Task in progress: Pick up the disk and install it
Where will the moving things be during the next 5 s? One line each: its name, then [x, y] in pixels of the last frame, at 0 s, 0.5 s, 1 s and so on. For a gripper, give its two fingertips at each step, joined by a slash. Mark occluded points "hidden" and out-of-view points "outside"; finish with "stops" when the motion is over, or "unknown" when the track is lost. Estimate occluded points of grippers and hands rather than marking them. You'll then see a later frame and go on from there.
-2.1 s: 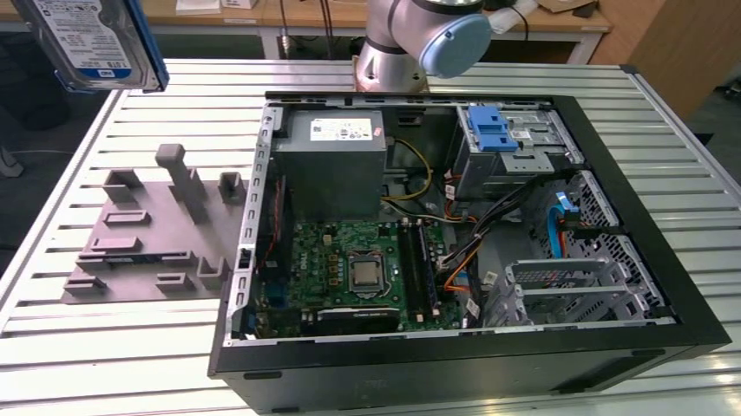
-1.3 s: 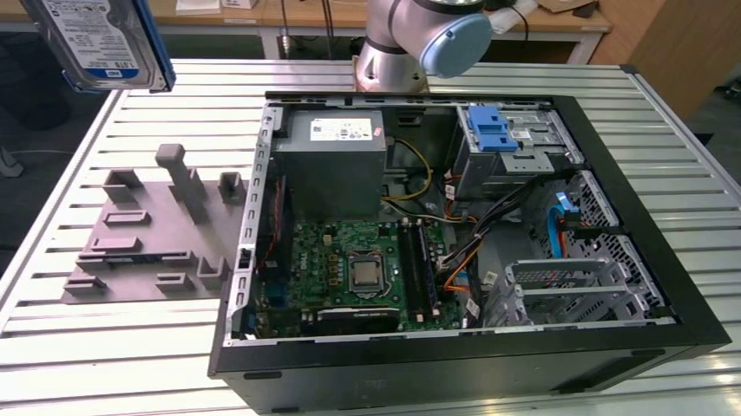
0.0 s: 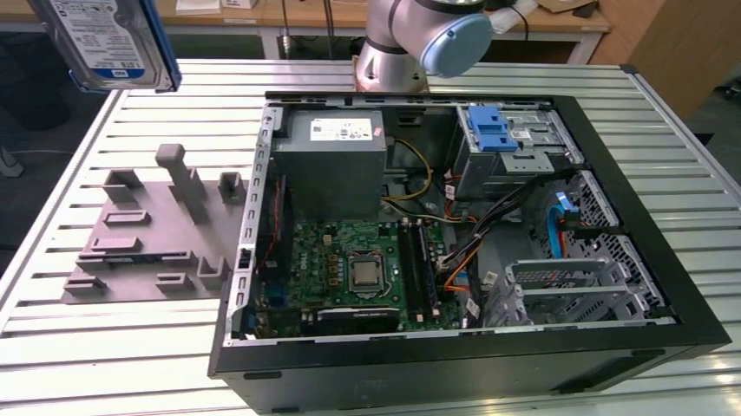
hard disk in blue caddy: [103, 21] [105, 21] [107, 21] [108, 21] [108, 21] [109, 21] [114, 22] [119, 23] [120, 25] [127, 25] [135, 25]

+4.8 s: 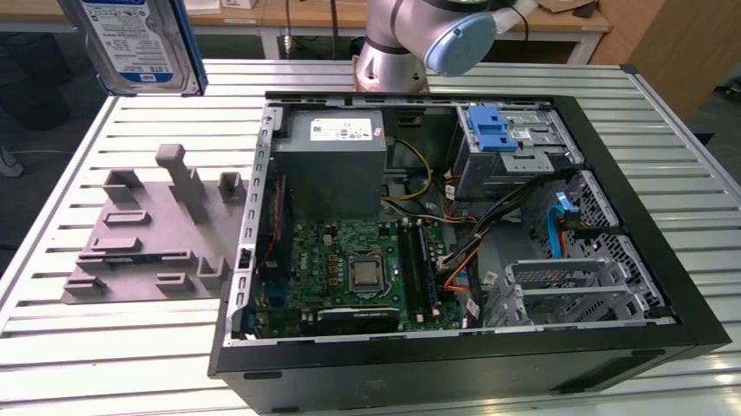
hard disk in blue caddy: [132, 25] [139, 25] [146, 25] [152, 25] [157, 25] [161, 25] [166, 25] [170, 25] [173, 25] [176, 25] [180, 25]

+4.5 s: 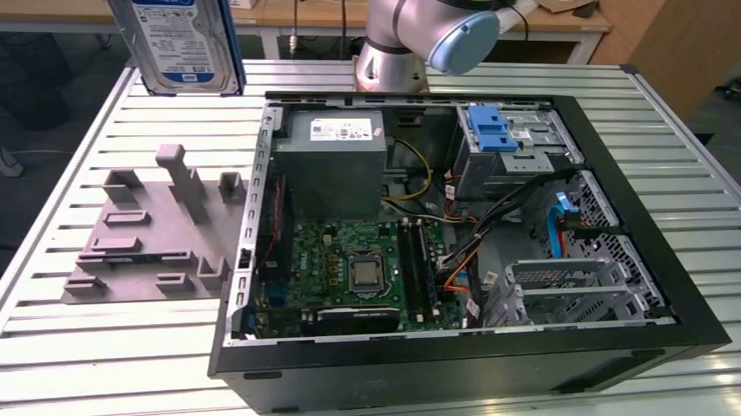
hard disk in blue caddy: [176, 25] [180, 25] [184, 25] [188, 25] [190, 25] stops

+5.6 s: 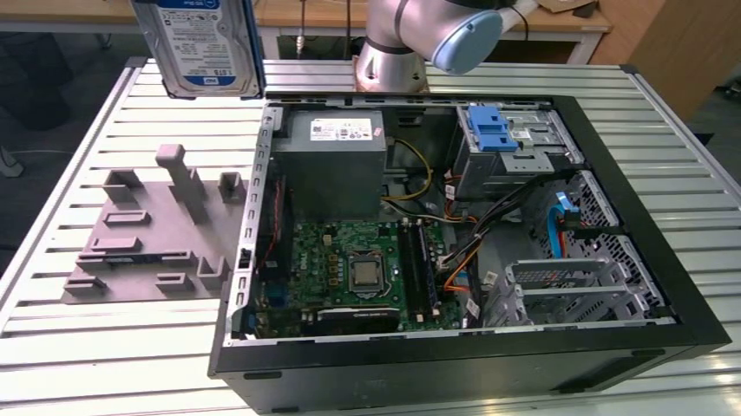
hard disk in blue caddy: [199, 28] [205, 28] [210, 28] [213, 29] [217, 30] [218, 34] [217, 42] [221, 46] [245, 47] [259, 50] [266, 53]
robot gripper: outside outside outside outside outside [167, 9]/[175, 2] [164, 16]/[173, 8] [169, 21]/[177, 12] [196, 22]/[204, 12] [212, 24]/[219, 15] [219, 28]/[226, 18]

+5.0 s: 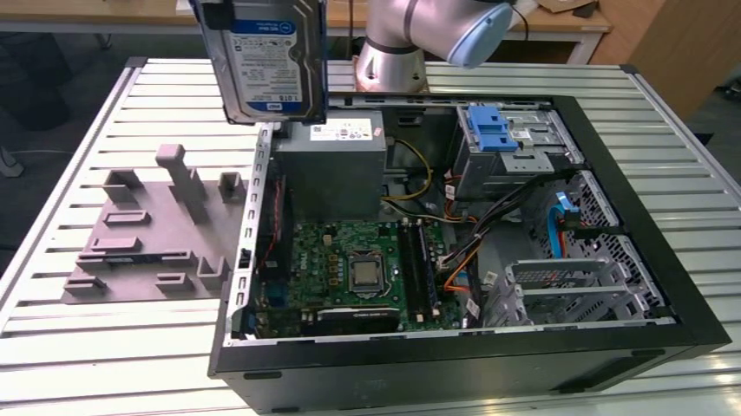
hard disk in blue caddy: [266, 53] [265, 60] [274, 63] [285, 64] [298, 65] [298, 71] [305, 75] [320, 77] [335, 79] [346, 83] [356, 86]
robot gripper: [219, 28]/[226, 18] [218, 36]/[225, 25] [228, 38]/[234, 28] [240, 40]/[245, 29] [254, 40]/[258, 30] [254, 47]/[258, 37] [260, 52]/[265, 42] [277, 55]/[281, 44] [293, 57]/[297, 47] [305, 61]/[308, 50] [316, 65]/[318, 54]

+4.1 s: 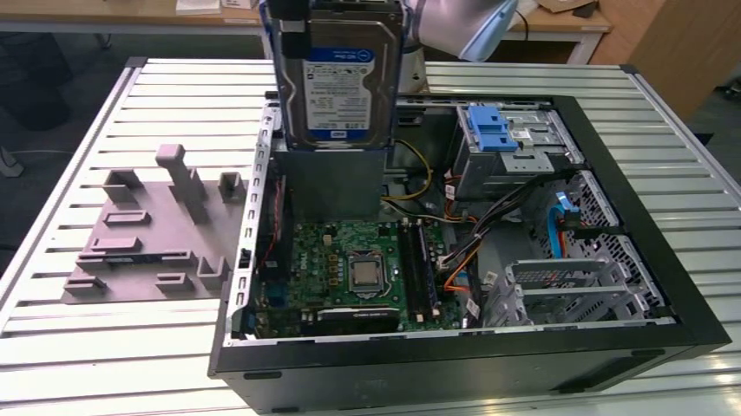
hard disk in blue caddy: [338, 80] [348, 83] [358, 87] [368, 90] [375, 92] [379, 92] [382, 92] [386, 92] stops
robot gripper: [296, 58]/[300, 47] [307, 62]/[310, 51] [318, 66]/[320, 55] [328, 70]/[331, 59] [336, 73]/[338, 61] [340, 73]/[342, 61] [344, 73]/[345, 61] [348, 73]/[349, 61] stops

